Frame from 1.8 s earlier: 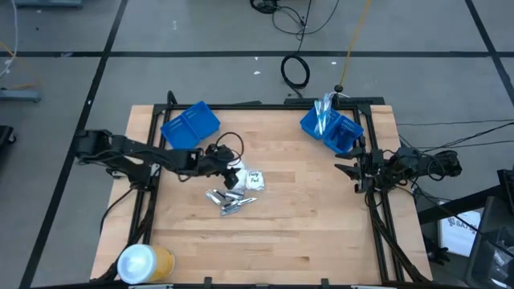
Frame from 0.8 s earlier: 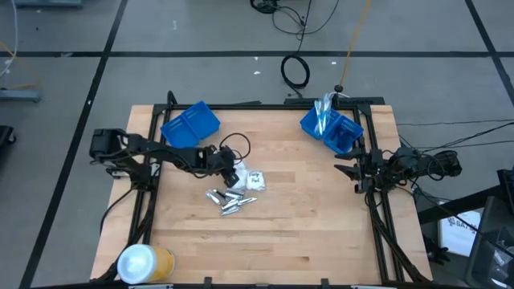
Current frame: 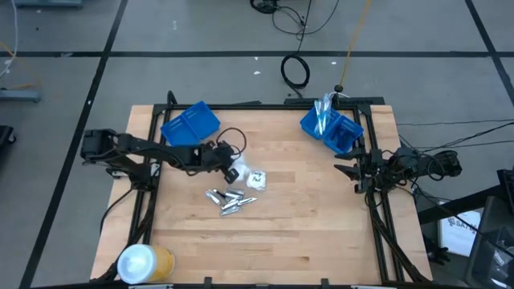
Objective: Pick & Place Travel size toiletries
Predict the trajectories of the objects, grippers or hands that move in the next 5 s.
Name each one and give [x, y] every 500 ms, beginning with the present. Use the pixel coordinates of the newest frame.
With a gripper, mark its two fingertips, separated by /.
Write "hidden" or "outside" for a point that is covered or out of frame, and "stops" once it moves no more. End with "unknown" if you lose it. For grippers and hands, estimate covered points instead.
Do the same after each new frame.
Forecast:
small clear toiletry packet: [239, 171] [224, 134] [231, 159] [235, 162] [239, 165] [243, 168] [243, 167] [243, 167] [236, 157] [217, 133] [198, 109]
white cotton pad packet: [239, 170] [225, 137] [231, 162] [235, 168] [239, 174] [243, 178] stops
robot's left gripper: [235, 160]/[235, 160] [219, 131]/[219, 131] [229, 156]/[229, 156] [229, 161]/[230, 162] [235, 161]/[241, 169] [235, 155]/[242, 164] [235, 157]/[242, 167] [237, 159]/[238, 160] [238, 152]/[239, 152] [208, 120]/[208, 120] [196, 111]/[197, 111]

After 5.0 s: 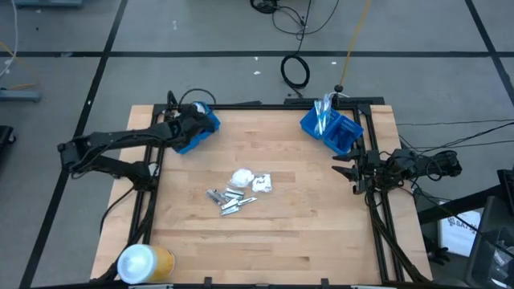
small clear toiletry packet: [198, 109] [200, 117] [201, 123] [201, 124] [202, 124] [202, 124] [202, 124] [202, 124] hidden hidden hidden
white cotton pad packet: [242, 177] [242, 177] [242, 177] [242, 177] [242, 176] [241, 171] [233, 157] [205, 124] [203, 111] hidden hidden
robot's left gripper: [196, 111]/[197, 111] [195, 113]/[200, 114] [235, 148]/[239, 155] [245, 173]/[247, 182] [244, 172]/[247, 181] [244, 173]/[245, 173] [240, 155]/[240, 155] [212, 122]/[212, 122] [204, 109]/[204, 109] [200, 112]/[202, 112] [201, 113]/[210, 116]

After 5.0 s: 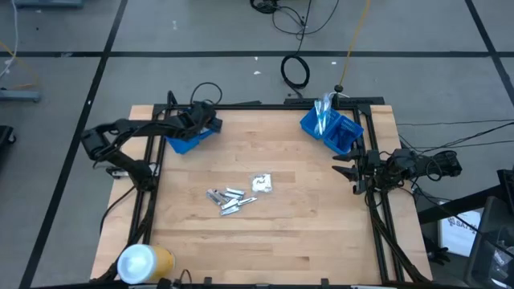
clear bag of white items: [262, 183] [262, 183] [262, 183] [262, 183] [261, 178] [231, 141] [206, 114] [202, 113] [202, 115] stops
robot's left gripper: [201, 113]/[210, 116] [235, 134]/[241, 142] [258, 177]/[259, 189] [260, 180]/[261, 191] [261, 181]/[261, 184] [237, 139]/[238, 139] [203, 115]/[203, 115] [204, 123]/[205, 123] [205, 122]/[206, 123] [204, 118]/[212, 121] [225, 145]/[230, 154]

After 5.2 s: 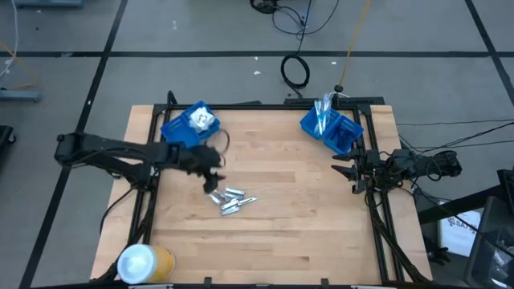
small silver tube: [214, 197] [214, 197] hidden hidden hidden hidden hidden hidden hidden hidden [186, 145]
robot's left gripper: [223, 167]/[226, 177] [218, 190]/[217, 202] [215, 196]/[214, 207] [219, 200]/[219, 204] [221, 193]/[221, 194] [193, 144]/[195, 145] [180, 130]/[182, 130] [180, 132]/[182, 132] [176, 133]/[184, 133] [195, 142]/[204, 146] [211, 150]/[217, 157]

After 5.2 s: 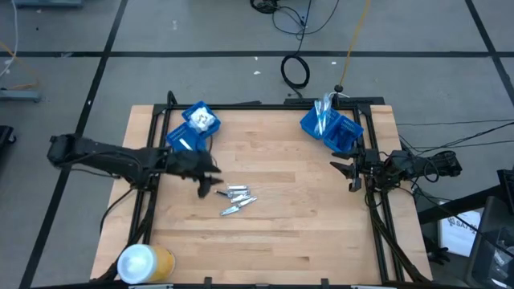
robot's left gripper: [223, 171]/[225, 180] [226, 191]/[226, 199] [226, 193]/[226, 201] [226, 194]/[226, 199] [227, 192]/[227, 194] [213, 151]/[214, 152] [185, 135]/[187, 135] [183, 136]/[185, 136] [184, 137]/[186, 138] [179, 136]/[186, 137] [192, 141]/[201, 147]

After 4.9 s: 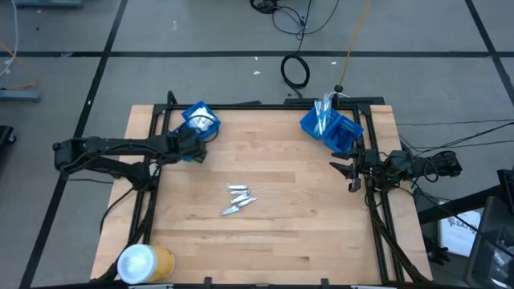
robot's left gripper: [186, 138]/[195, 143] [219, 167]/[223, 177] [230, 203]/[230, 215] [228, 206]/[228, 217] [226, 208]/[227, 215] [228, 209]/[228, 211] [210, 161]/[212, 162] [182, 141]/[183, 142] [180, 144]/[183, 144] [174, 140]/[183, 140] [202, 139]/[212, 143]

